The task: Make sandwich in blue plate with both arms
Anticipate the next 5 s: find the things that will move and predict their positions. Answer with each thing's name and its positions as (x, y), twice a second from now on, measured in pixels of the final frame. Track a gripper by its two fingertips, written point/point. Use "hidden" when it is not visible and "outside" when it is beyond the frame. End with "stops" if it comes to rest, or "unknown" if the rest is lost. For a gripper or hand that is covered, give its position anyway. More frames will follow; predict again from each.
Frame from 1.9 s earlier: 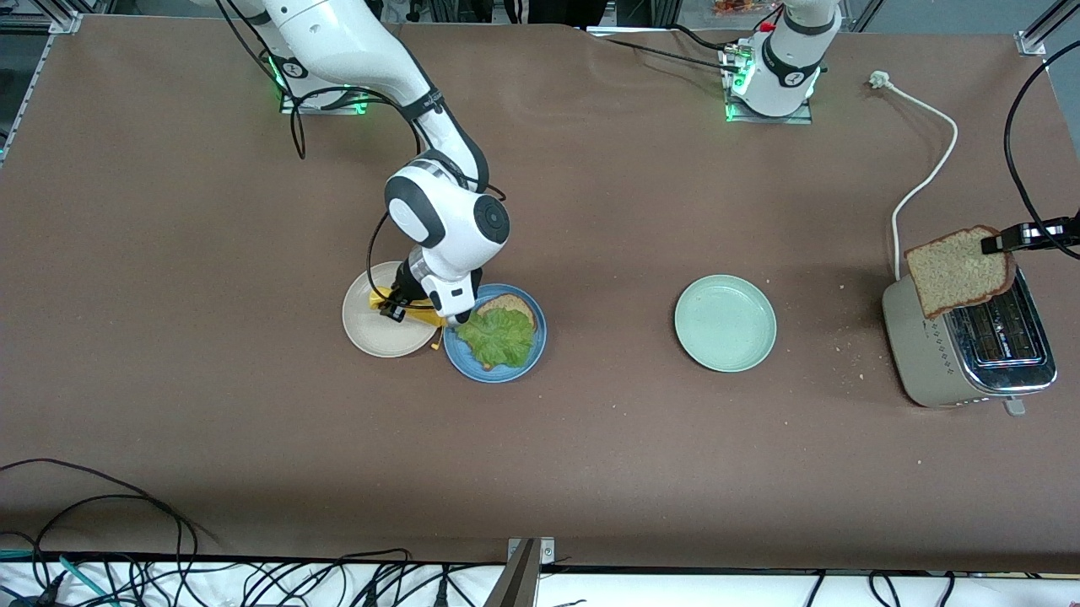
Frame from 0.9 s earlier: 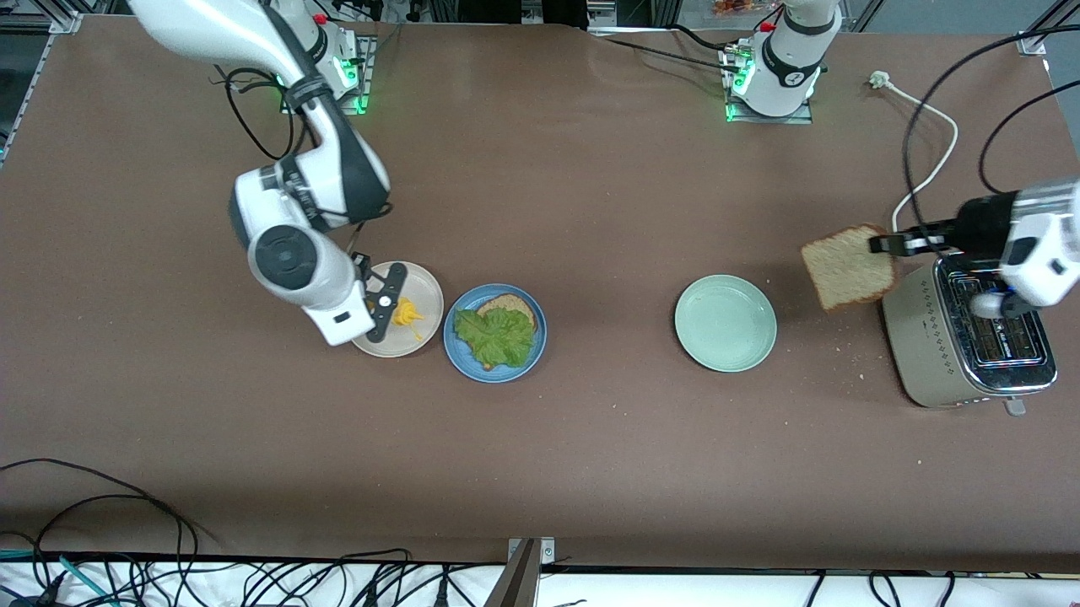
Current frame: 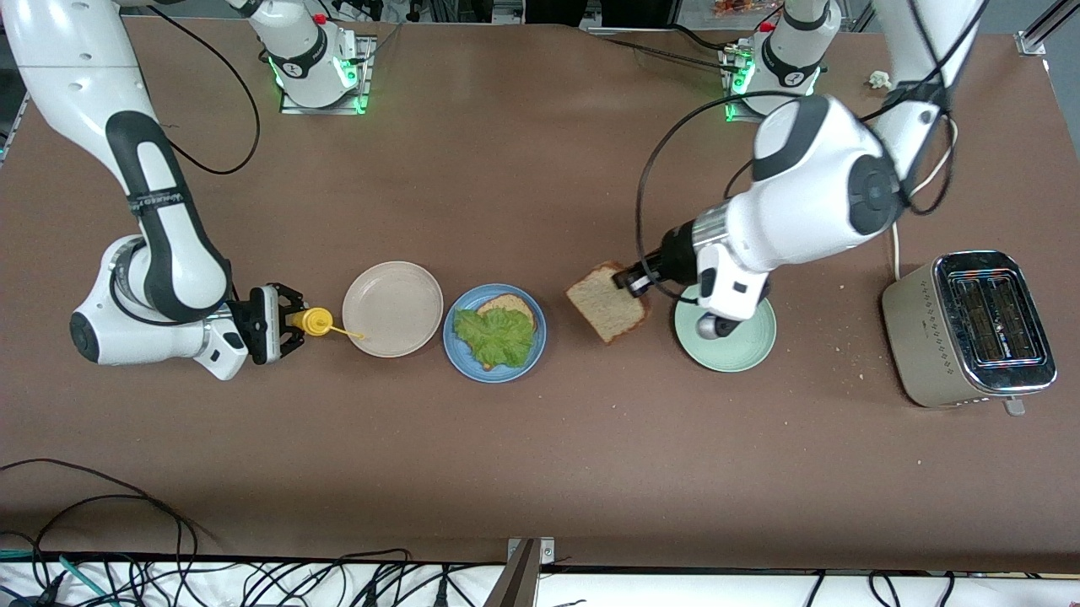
bread slice: (607, 303) (539, 319) (494, 322) (488, 335) (480, 341) (480, 337) stops
robot's left gripper: (611, 280)/(614, 277) (526, 303)/(529, 301) (491, 296)/(495, 294) (488, 313)/(491, 311) (477, 312)/(480, 311) (483, 307)/(486, 305) (492, 299)/(496, 296) (490, 303)/(511, 287) (504, 302)/(536, 276) (540, 303)/(574, 273) (636, 310)/(676, 276)
robot's right gripper: (318, 321)/(317, 311) (339, 321)/(338, 312) (341, 323)/(339, 312) (322, 349)/(317, 308) (289, 355)/(284, 310) (229, 354)/(235, 305) (198, 327)/(232, 288) (185, 302)/(239, 283) (133, 314)/(195, 298) (114, 272)/(177, 263) (95, 263)/(159, 254)

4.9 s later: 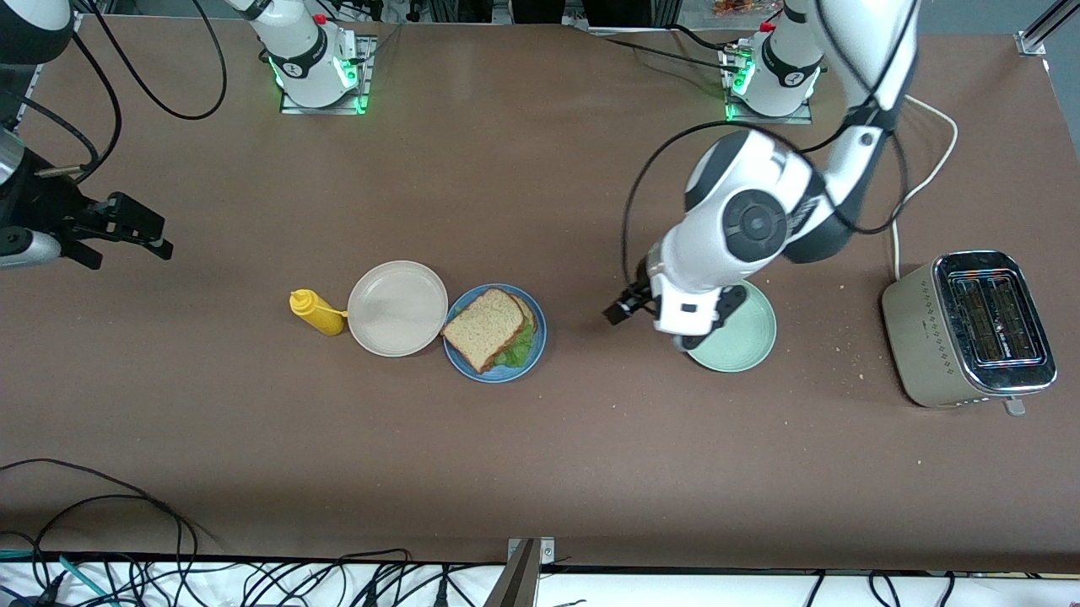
robot's left gripper: (610, 309)/(649, 276) (735, 309)/(781, 278) (818, 299)/(872, 278) (828, 291)/(884, 275) (854, 271)/(911, 261) (862, 252)/(921, 242) stops

